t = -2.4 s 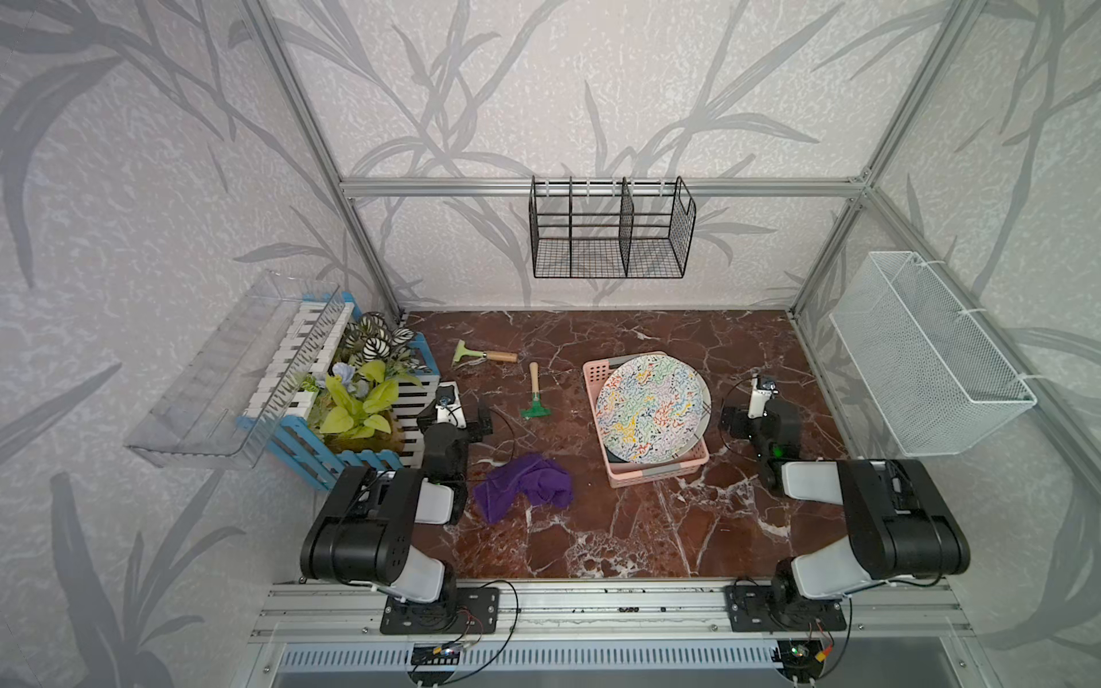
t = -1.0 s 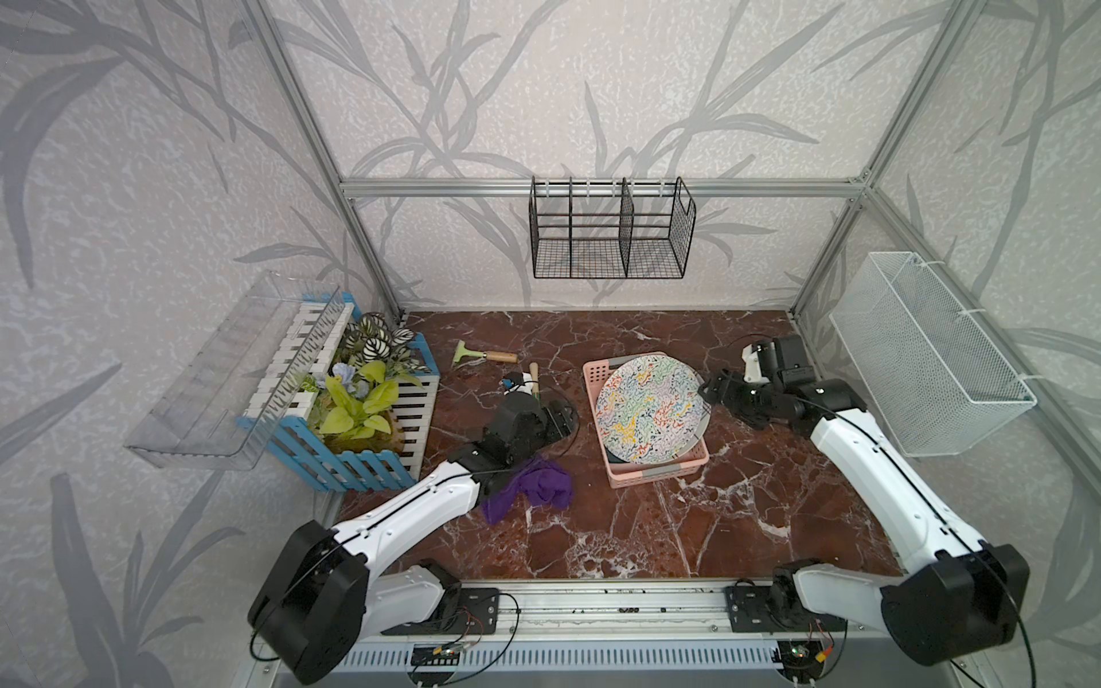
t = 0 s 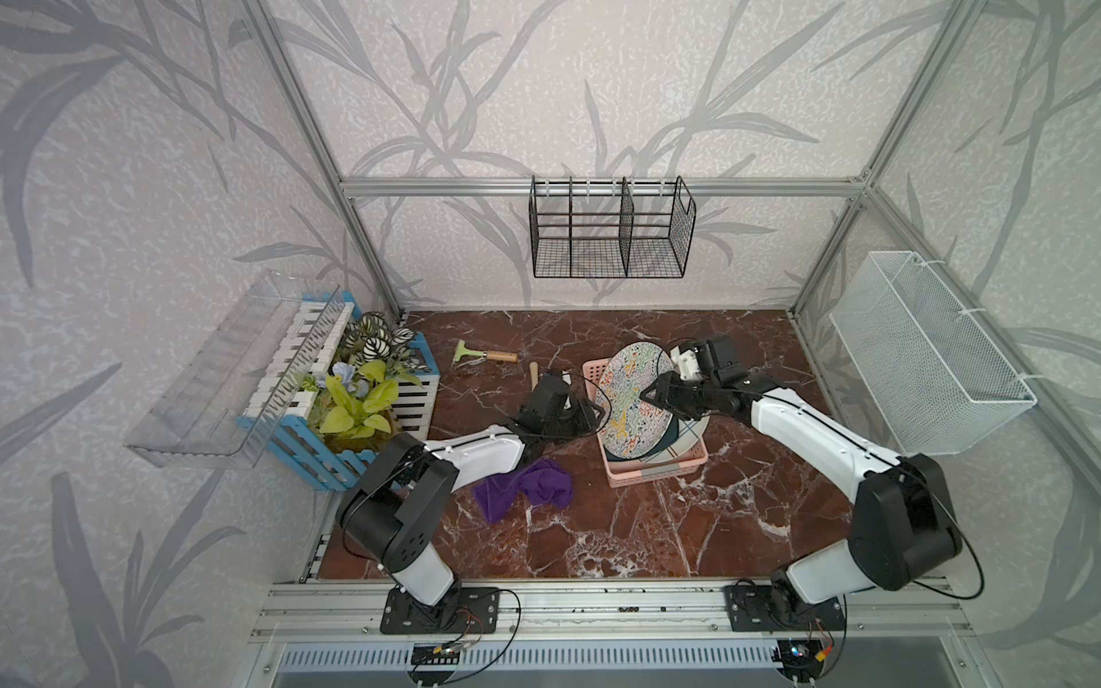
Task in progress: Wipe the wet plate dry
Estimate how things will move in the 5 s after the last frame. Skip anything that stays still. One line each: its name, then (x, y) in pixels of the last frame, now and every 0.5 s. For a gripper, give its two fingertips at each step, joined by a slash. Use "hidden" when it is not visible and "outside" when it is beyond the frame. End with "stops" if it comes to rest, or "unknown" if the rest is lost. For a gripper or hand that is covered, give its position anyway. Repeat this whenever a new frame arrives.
round multicolored speckled plate: (636, 401) (658, 388) (679, 385) (668, 387) (658, 371) (661, 360) (663, 350) (626, 374) (702, 298) (671, 254) (698, 200)
purple cloth: (523, 487) (524, 487) (537, 480) (584, 427) (648, 386) (644, 373) (641, 360) (623, 332) (611, 313) hidden hidden
left gripper: (590, 409)/(599, 421) (555, 421)/(570, 434) (551, 463)/(563, 470) (586, 417)/(591, 423) (639, 383)/(641, 391) (637, 370)/(638, 378) (634, 357)/(635, 366) (614, 328)/(616, 337) (598, 296)/(601, 303) (594, 259)/(599, 266) (633, 225)/(639, 232)
right gripper: (640, 394)/(647, 401) (673, 390)/(678, 397) (695, 392)/(700, 399) (684, 394)/(689, 401) (669, 380)/(674, 387) (674, 370)/(679, 377) (680, 360)/(685, 367) (651, 380)/(656, 387) (723, 318)/(728, 326) (701, 282)/(706, 292) (727, 241)/(733, 254)

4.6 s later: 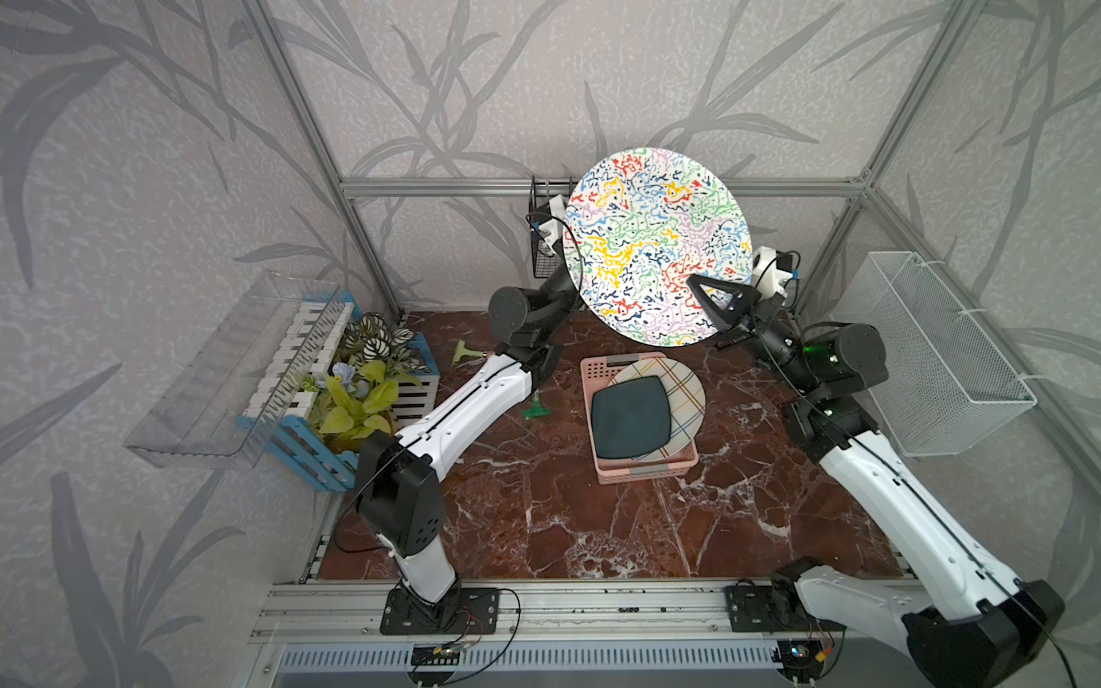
round multicolored speckled plate: (657, 248) (709, 187) (716, 161) (668, 269) (600, 333) (600, 328) (704, 265) (655, 236) (704, 174) (739, 202) (766, 310)
purple cloth: hidden hidden (661, 249) (650, 256) (617, 241) (599, 267) (628, 304) hidden (645, 255) (646, 263) (616, 303)
left gripper: (594, 251)/(599, 258) (643, 218)/(649, 225) (668, 228)/(673, 235) (650, 240)/(653, 246) (616, 247)/(618, 256) (590, 271)/(592, 279) (614, 287)/(616, 294) (583, 229)/(588, 236) (640, 234)/(645, 241) (645, 234)/(649, 240) (618, 276)/(621, 282)
right gripper: (690, 277)/(695, 287) (736, 232)/(743, 246) (744, 209)/(750, 224) (688, 286)/(694, 294) (626, 337)/(633, 344) (628, 336)/(635, 343) (722, 284)/(728, 292) (688, 267)/(695, 277) (731, 218)/(738, 232) (758, 238)/(764, 251) (775, 333)/(779, 343)

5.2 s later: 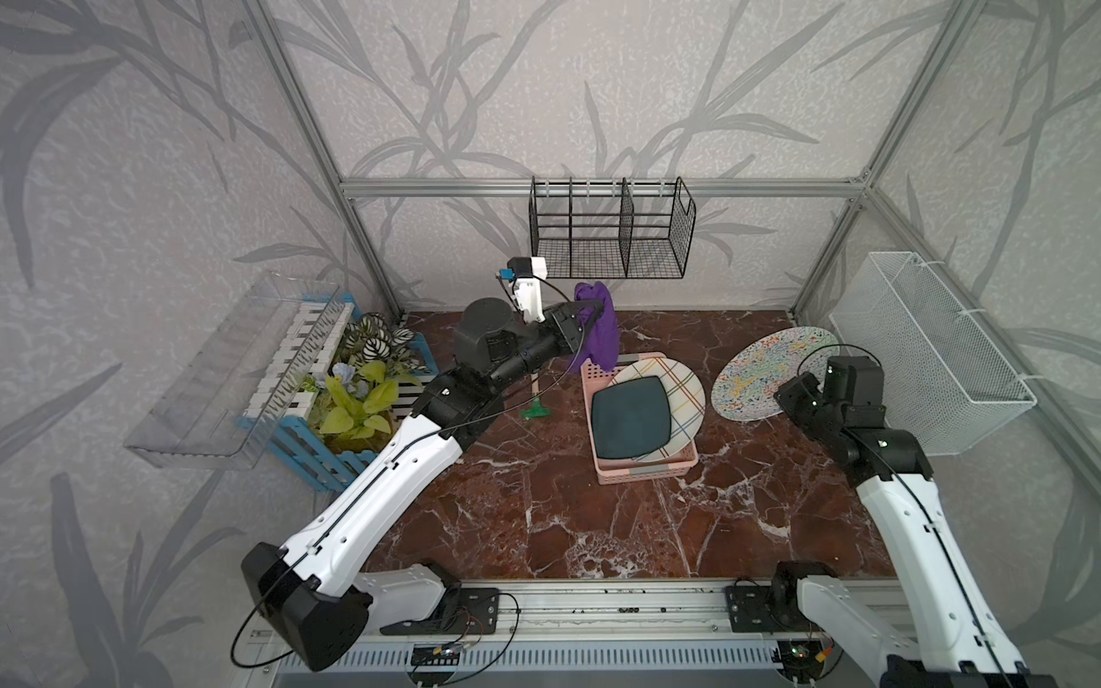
round multicolored speckled plate: (774, 375) (746, 376) (718, 378) (708, 392) (709, 402) stops
purple cloth: (595, 327) (592, 330) (588, 334) (579, 352) (559, 401) (550, 434) (556, 427) (560, 401) (572, 367) (583, 334) (592, 332)
dark teal square plate: (630, 418) (623, 417) (615, 415) (612, 415) (612, 415) (612, 413) (617, 408) (619, 393) (606, 370) (594, 347) (612, 337)
round cream plaid plate: (655, 409) (648, 409) (640, 408) stops
left gripper: (599, 304)/(602, 311) (597, 309)/(601, 316) (596, 314)/(599, 321) (587, 334)/(590, 341) (566, 385)/(571, 391) (559, 418)/(566, 424) (566, 411)/(571, 418) (566, 389)/(571, 396) (577, 359)/(581, 366) (587, 329)/(590, 335) (599, 330)/(600, 337)
right gripper: (779, 390)/(783, 399) (751, 390)/(755, 398) (723, 390)/(727, 398) (718, 408)/(725, 417) (688, 407)/(696, 417) (641, 397)/(647, 406) (629, 402)/(635, 410) (630, 396)/(635, 403) (617, 375)/(622, 382) (604, 354)/(609, 361) (624, 344)/(630, 351)

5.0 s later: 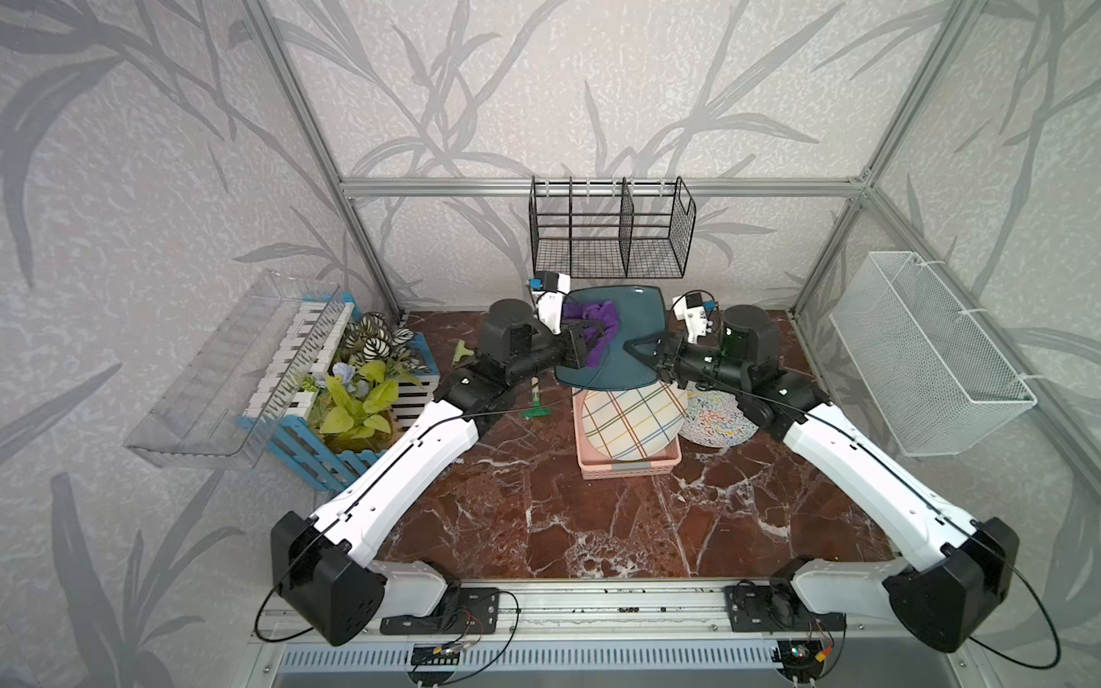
purple cloth: (592, 332) (614, 308) (624, 310) (601, 291) (580, 252) (575, 226) hidden hidden (618, 237) (604, 243) (589, 248)
dark teal square plate: (612, 337) (594, 365) (621, 341) (679, 278) (682, 234) (657, 216) (644, 204) (625, 197) (640, 193) (624, 237) (609, 280)
left gripper: (599, 330)/(600, 337) (614, 311)/(616, 320) (630, 315)/(631, 323) (607, 276)/(610, 283) (581, 226)/(585, 231) (568, 196)/(573, 201) (574, 196)/(580, 201) (588, 211)/(595, 216) (618, 220)/(624, 226) (607, 235)/(612, 242) (597, 250)/(599, 258)
right gripper: (624, 344)/(630, 351) (607, 366)/(614, 373) (633, 347)/(638, 354) (690, 293)/(695, 302) (692, 252)/(697, 263) (670, 238)/(675, 249) (659, 230)/(665, 240) (643, 225)/(650, 237) (655, 218)/(662, 230) (638, 254)/(645, 265) (621, 290)/(628, 299)

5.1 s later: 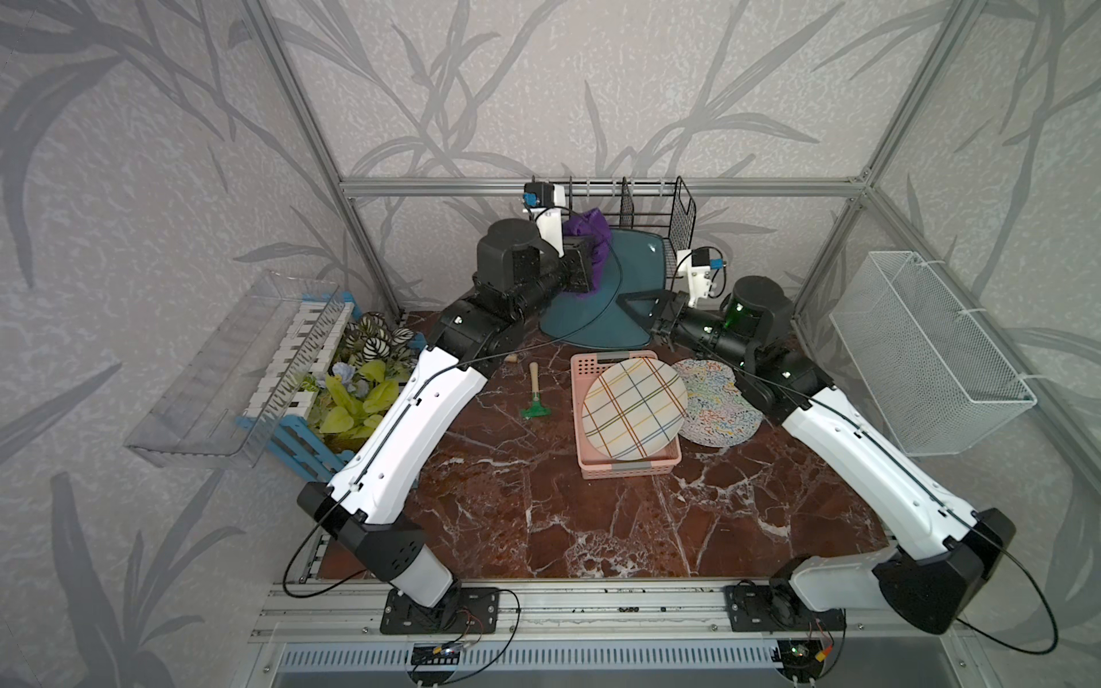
purple cloth: (587, 249) (602, 278) (630, 284) (586, 254) (589, 220) (619, 210) (630, 218) (624, 237) (617, 257) (619, 284) (630, 312)
dark teal square plate: (606, 289) (620, 298) (623, 306) (701, 238) (677, 197) (676, 158) (688, 167) (664, 219) (639, 271) (628, 311) (645, 308)
left gripper: (595, 253)/(597, 261) (607, 281)/(609, 289) (632, 287)/(634, 296) (591, 234)/(594, 240) (577, 194)/(583, 200) (595, 182)/(602, 187) (612, 182)/(619, 187) (617, 211)/(622, 217) (621, 239)/(624, 246) (631, 275)/(633, 284) (644, 307)/(646, 315)
right gripper: (618, 298)/(624, 306) (633, 304)/(638, 313) (636, 312)/(641, 321) (710, 256)/(715, 266) (688, 222)/(693, 233) (686, 191)/(692, 203) (698, 200)/(704, 212) (674, 243)/(680, 253) (651, 286)/(657, 294) (640, 318)/(646, 325) (656, 316)/(661, 323)

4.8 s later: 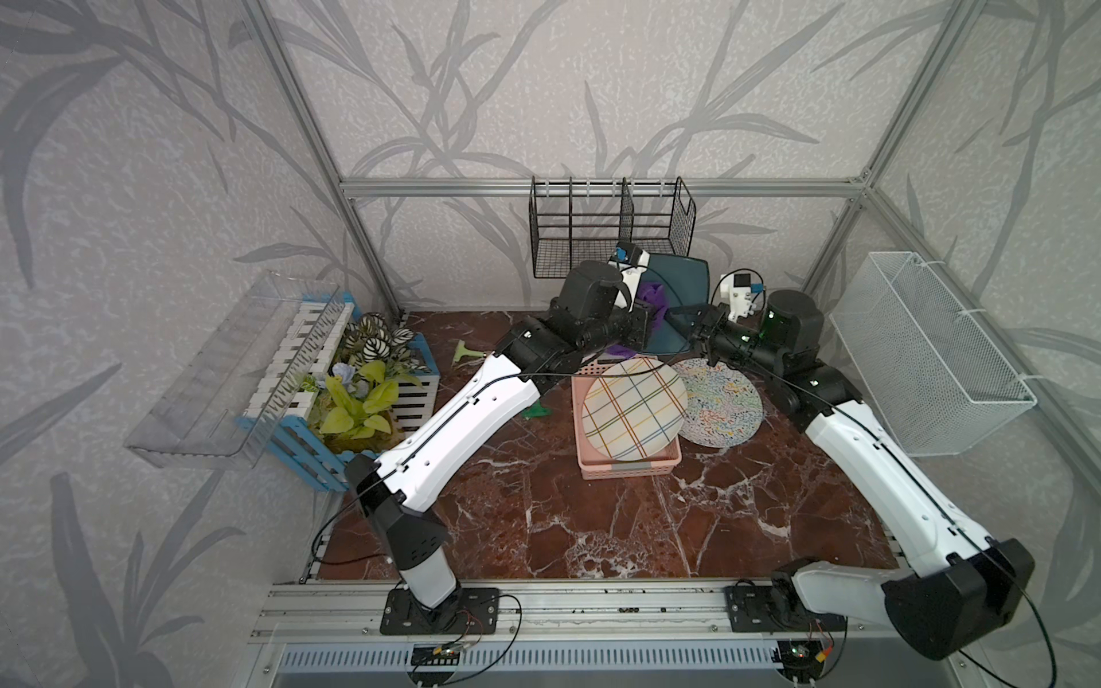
purple cloth: (640, 320) (616, 301) (640, 304) (623, 267) (636, 244) (611, 253) (565, 273) (575, 306) (577, 315) (574, 320) (570, 330)
dark teal square plate: (655, 304) (630, 313) (674, 286) (703, 233) (671, 212) (699, 259) (753, 345) (752, 388) (734, 393) (722, 394) (710, 397)
left gripper: (652, 316)/(654, 325) (633, 292)/(635, 301) (654, 296)/(655, 304) (621, 235)/(625, 242) (632, 217)/(637, 224) (611, 224)/(615, 230) (574, 238)/(577, 245) (581, 272)/(585, 279) (583, 283)/(587, 290) (581, 290)/(584, 296) (577, 299)/(581, 306)
right gripper: (666, 313)/(671, 320) (642, 320)/(647, 327) (681, 298)/(686, 306) (712, 252)/(717, 262) (683, 235)/(688, 246) (709, 279)/(713, 288) (757, 359)/(761, 368) (751, 399)/(755, 406) (727, 402)/(731, 409) (718, 405)/(724, 413) (716, 411)/(726, 421)

